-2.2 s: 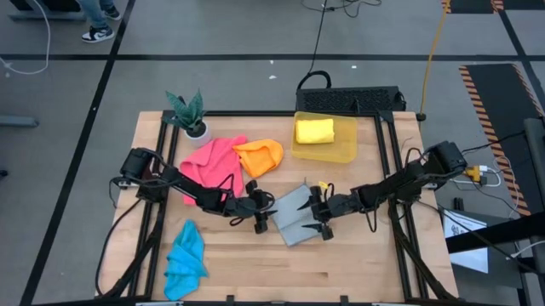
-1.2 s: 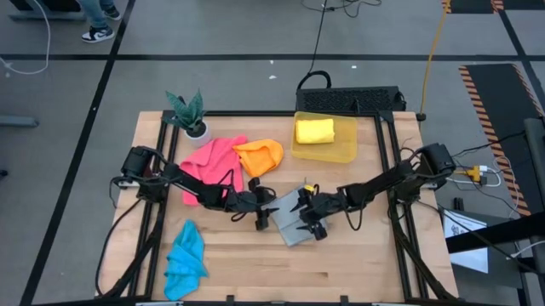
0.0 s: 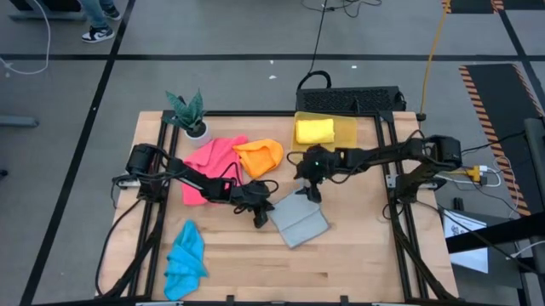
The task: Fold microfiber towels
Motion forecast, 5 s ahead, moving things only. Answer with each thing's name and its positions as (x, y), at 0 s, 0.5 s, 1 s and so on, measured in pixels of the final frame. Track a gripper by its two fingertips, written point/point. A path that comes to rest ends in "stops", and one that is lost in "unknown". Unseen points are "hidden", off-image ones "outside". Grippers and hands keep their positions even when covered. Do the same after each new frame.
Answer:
grey microfiber towel: (298, 218) (298, 218) (298, 217) (292, 208) (285, 201) (286, 222) (288, 232) (286, 191) (290, 232) (290, 225) (288, 223)
robot's left gripper: (273, 207)/(273, 208) (274, 207)/(274, 208) (273, 206)/(273, 208) (269, 196)/(269, 197) (268, 198)/(268, 199) (270, 213)/(270, 214) (270, 220)/(270, 221) (268, 198)/(268, 199) (274, 240)/(273, 241) (271, 214)/(271, 214) (270, 224)/(270, 224)
robot's right gripper: (295, 192)/(294, 179) (301, 195)/(300, 184) (305, 192)/(305, 189) (302, 182)/(302, 181) (303, 193)/(303, 192) (309, 209)/(309, 209) (312, 217)/(312, 216) (309, 198)/(309, 198) (314, 232)/(314, 232) (310, 208)/(310, 208) (308, 211)/(308, 210)

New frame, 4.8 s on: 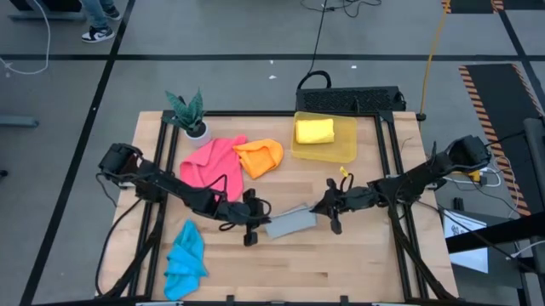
grey microfiber towel: (290, 221) (288, 230) (290, 237) (291, 239) (291, 237) stops
robot's left gripper: (270, 221)/(270, 221) (272, 231)/(272, 231) (270, 239)/(270, 241) (272, 251)/(272, 252) (269, 229)/(270, 231) (268, 221)/(269, 224) (269, 215)/(270, 222) (269, 221)/(269, 222) (270, 227)/(270, 228) (270, 218)/(272, 226) (271, 226)/(271, 227)
robot's right gripper: (309, 210)/(309, 209) (310, 222)/(310, 221) (312, 229)/(312, 229) (315, 242)/(315, 241) (311, 224)/(311, 224) (311, 224)/(310, 223) (308, 209)/(309, 204) (310, 230)/(309, 226) stops

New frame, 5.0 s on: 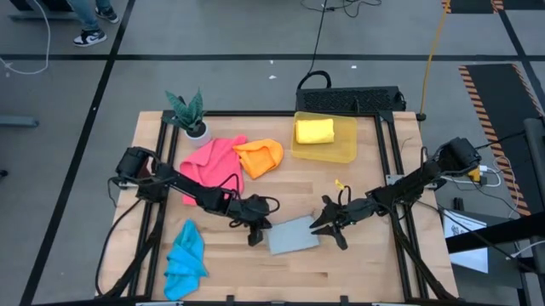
grey microfiber towel: (292, 235) (292, 232) (289, 227) (287, 218) (285, 217) (290, 212) (297, 204) stops
robot's left gripper: (271, 226)/(271, 227) (274, 221)/(274, 222) (271, 213)/(271, 213) (273, 199)/(273, 201) (258, 185)/(262, 192) (260, 206)/(262, 214) (271, 220)/(272, 228) (265, 203)/(268, 211) (270, 201)/(273, 209) stops
robot's right gripper: (311, 233)/(310, 228) (311, 233)/(310, 228) (311, 232)/(310, 228) (306, 233)/(305, 228) (291, 236)/(290, 231) (291, 212)/(291, 208) (297, 216)/(297, 211) (280, 221)/(279, 213) (277, 213)/(277, 209) (276, 202)/(276, 201) (278, 201)/(278, 200)

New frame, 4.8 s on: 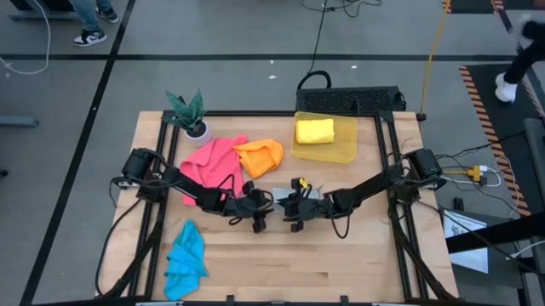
robot's left gripper: (271, 202)/(274, 210) (271, 204)/(274, 212) (275, 204)/(276, 212) (275, 209)/(276, 218) (275, 216)/(276, 225) stops
robot's right gripper: (277, 200)/(277, 200) (279, 196)/(279, 196) (281, 183)/(281, 183) (283, 201)/(283, 200) (282, 212)/(282, 212) (289, 222)/(285, 210) (307, 216)/(305, 209) (307, 206)/(307, 205) (308, 201)/(307, 201) (310, 210)/(310, 209) (307, 213)/(305, 207)

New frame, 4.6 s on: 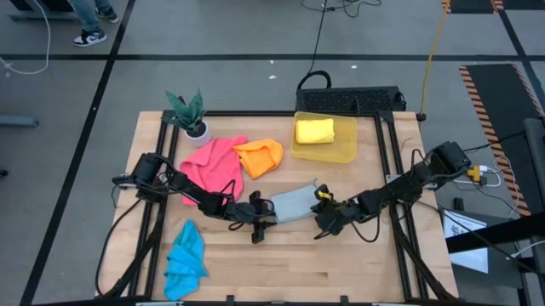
grey microfiber towel: (294, 204) (290, 206) (287, 208) (283, 210) (281, 212) (278, 213) (280, 210) (294, 199) (294, 199) (294, 199) (299, 188)
robot's left gripper: (275, 216)/(276, 224) (272, 219)/(273, 227) (262, 216)/(262, 225) (274, 215)/(274, 225) (271, 218)/(271, 227) (260, 216)/(261, 225) (251, 203)/(254, 211) stops
robot's right gripper: (311, 209)/(311, 208) (307, 215)/(305, 206) (299, 223)/(297, 216) (295, 216)/(295, 215) (298, 213)/(298, 213) (286, 216)/(286, 215) (284, 197)/(284, 197) (295, 199)/(295, 195) (288, 216)/(287, 204) (291, 209)/(291, 206) (301, 198)/(301, 197)

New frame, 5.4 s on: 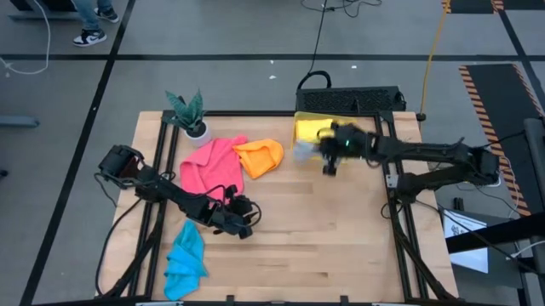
grey microfiber towel: (310, 150) (310, 144) (311, 142) (310, 126) (312, 134) (313, 142) (315, 143) stops
robot's left gripper: (255, 203)/(258, 212) (255, 203)/(258, 212) (255, 203)/(258, 212) (255, 204)/(258, 213) (255, 204)/(258, 213) (255, 204)/(258, 213) (255, 204)/(258, 213) (256, 205)/(259, 213) (263, 201)/(266, 209) (272, 202)/(274, 210) (271, 205)/(273, 213)
robot's right gripper: (313, 149)/(313, 148) (310, 138)/(310, 137) (311, 144)/(311, 143) (309, 131)/(309, 131) (310, 147)/(310, 147) (310, 150)/(310, 149) (313, 153)/(313, 147) (313, 145)/(314, 140) (312, 128)/(313, 127) (307, 141)/(307, 141) (313, 126)/(313, 126)

